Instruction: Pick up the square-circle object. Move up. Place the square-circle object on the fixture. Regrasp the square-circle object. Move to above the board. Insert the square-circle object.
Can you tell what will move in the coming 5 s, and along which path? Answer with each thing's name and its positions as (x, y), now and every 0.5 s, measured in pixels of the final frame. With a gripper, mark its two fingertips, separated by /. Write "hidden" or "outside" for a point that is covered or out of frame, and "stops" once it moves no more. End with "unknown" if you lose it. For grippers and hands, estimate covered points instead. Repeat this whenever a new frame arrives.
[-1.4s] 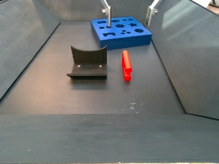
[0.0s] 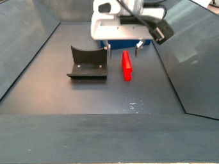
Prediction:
red square-circle peg: (127, 65) (130, 67) (133, 69) (135, 67) (135, 63) (136, 59) (138, 44) (142, 27) (136, 18) (122, 17) (108, 16)
gripper: (111, 56)/(134, 56) (117, 60)/(139, 60) (127, 62)/(137, 62) (127, 60)/(137, 60) (127, 61)/(137, 61) (127, 54)/(138, 54) (129, 42)/(140, 42) (131, 22)/(144, 23) (126, 15)/(139, 15) (113, 13)/(126, 14) (102, 13)/(115, 14)

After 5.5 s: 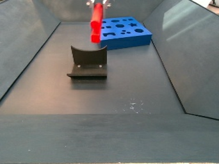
red square-circle peg: (97, 22) (88, 26) (87, 27) (89, 44) (89, 52) (88, 56) stops
gripper: (91, 16)/(104, 17) (81, 16)/(95, 17) (81, 15)/(94, 15) (83, 31)/(95, 31) (83, 44)/(94, 44) (82, 44)/(93, 44) (72, 35)/(99, 36) (68, 14)/(98, 14) (71, 4)/(99, 3) (71, 5)/(100, 3) (72, 7)/(100, 4)

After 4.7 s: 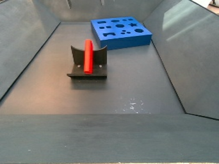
red square-circle peg: (88, 57) (88, 57) (88, 57) (88, 57) (88, 57) (88, 57) (88, 57) (88, 57) (88, 55) (83, 41) (78, 22)
gripper: (72, 6)/(100, 4) (72, 7)/(100, 5) (72, 6)/(102, 4) (71, 5)/(102, 3) (72, 8)/(103, 5) (76, 32)/(104, 30) (78, 49)/(103, 48) (77, 56)/(102, 54) (84, 55)/(95, 54) (78, 39)/(90, 39) (73, 20)/(86, 20)

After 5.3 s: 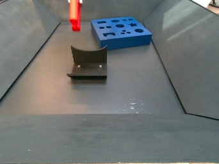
red square-circle peg: (75, 9) (72, 1) hidden hidden hidden hidden hidden hidden (122, 0) (123, 1) (125, 1)
gripper: (70, 5)/(84, 5) outside outside outside outside outside outside outside outside outside outside

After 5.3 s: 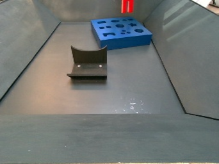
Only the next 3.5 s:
red square-circle peg: (128, 1) (128, 4) (129, 7) (129, 8) (129, 8) (129, 9) (128, 12) (128, 16)
gripper: outside outside/(131, 1) (128, 3)/(131, 5) (128, 4)/(131, 6) (129, 4)/(132, 6) (128, 4)/(131, 6) (128, 8)/(130, 10) (127, 11)/(130, 13)

